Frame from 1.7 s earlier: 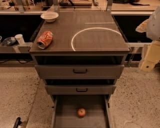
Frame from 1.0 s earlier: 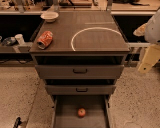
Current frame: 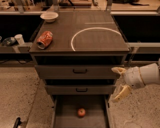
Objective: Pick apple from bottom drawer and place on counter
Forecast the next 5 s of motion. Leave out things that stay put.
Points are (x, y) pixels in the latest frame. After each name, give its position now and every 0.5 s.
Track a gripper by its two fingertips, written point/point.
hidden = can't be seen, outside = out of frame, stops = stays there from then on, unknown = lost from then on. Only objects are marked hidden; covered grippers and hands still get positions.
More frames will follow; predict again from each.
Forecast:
robot gripper with yellow fingers: (112, 69)/(113, 101) (111, 70)/(110, 102) (110, 73)/(108, 105) (109, 78)/(106, 110) (108, 82)/(104, 114) (99, 89)/(97, 119) (96, 97)/(94, 125) (94, 100)/(92, 127) (91, 100)/(90, 126) (90, 101)/(90, 125) (90, 101)/(89, 124)

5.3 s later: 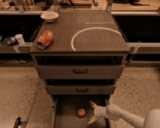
red apple: (82, 112) (82, 112) (82, 112) (81, 112) (81, 112) (81, 112) (84, 111) (84, 106) (85, 102) (87, 98) (90, 90)
robot gripper with yellow fingers: (90, 101)/(88, 123) (88, 102)/(86, 123) (86, 102)/(83, 123) (83, 105)/(81, 120) (82, 107)/(80, 118) (82, 106)/(81, 118) (83, 104)/(84, 117) (83, 99)/(85, 113) (83, 94)/(86, 109) (84, 89)/(88, 106) (88, 81)/(91, 98)

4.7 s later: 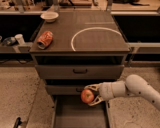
red apple: (88, 96) (92, 86) (93, 82) (93, 76) (91, 61) (90, 48) (90, 36) (87, 30) (88, 30) (91, 30) (92, 32)
robot gripper with yellow fingers: (85, 88)/(88, 104) (90, 77)/(92, 95) (92, 73)/(93, 91) (92, 67)/(92, 85) (90, 52)/(90, 70) (90, 40)/(89, 57) (90, 28)/(88, 45) (88, 22)/(85, 39) (89, 23)/(86, 37) (91, 25)/(86, 36) (92, 27)/(87, 36)

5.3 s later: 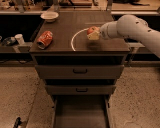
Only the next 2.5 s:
red apple: (93, 32) (94, 35) (94, 36) stops
robot gripper with yellow fingers: (92, 28)/(88, 37) (93, 31)/(88, 39) (93, 31)/(88, 39) (94, 31)/(88, 40) (95, 31)/(85, 42) (106, 26)/(87, 42)

